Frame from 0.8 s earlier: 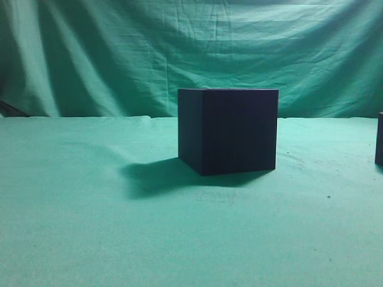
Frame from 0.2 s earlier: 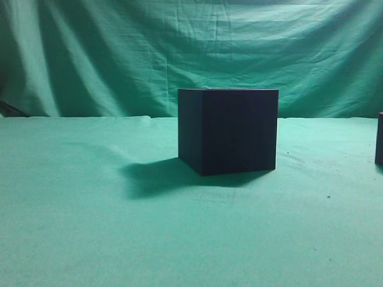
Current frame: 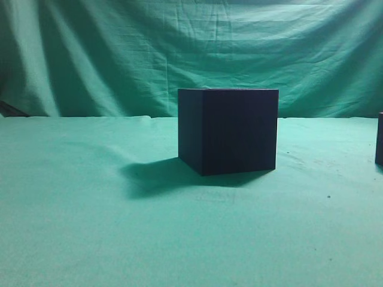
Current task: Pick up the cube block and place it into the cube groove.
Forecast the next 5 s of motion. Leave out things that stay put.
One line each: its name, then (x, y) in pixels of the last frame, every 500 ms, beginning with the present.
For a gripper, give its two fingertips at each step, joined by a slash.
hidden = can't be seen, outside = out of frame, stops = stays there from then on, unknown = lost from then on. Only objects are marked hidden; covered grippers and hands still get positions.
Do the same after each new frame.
small dark cube block: (382, 139) (382, 139) (382, 139) (382, 139) (382, 139) (382, 139) (379, 141) (301, 61) (229, 7) (225, 46) (228, 58)
robot gripper: outside outside outside outside outside (375, 117)/(382, 114) (377, 142)/(382, 139) outside outside (191, 48)/(250, 45) (195, 53)/(252, 50)

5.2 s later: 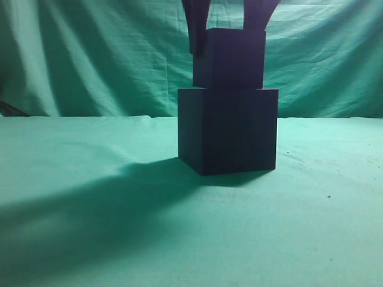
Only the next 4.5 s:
small dark cube block: (229, 60) (227, 71) (228, 79) hidden hidden hidden hidden hidden hidden hidden
robot gripper: (197, 56)/(253, 53) (195, 65)/(251, 62) (194, 65)/(253, 62) (200, 49)/(255, 47) outside outside outside outside outside outside

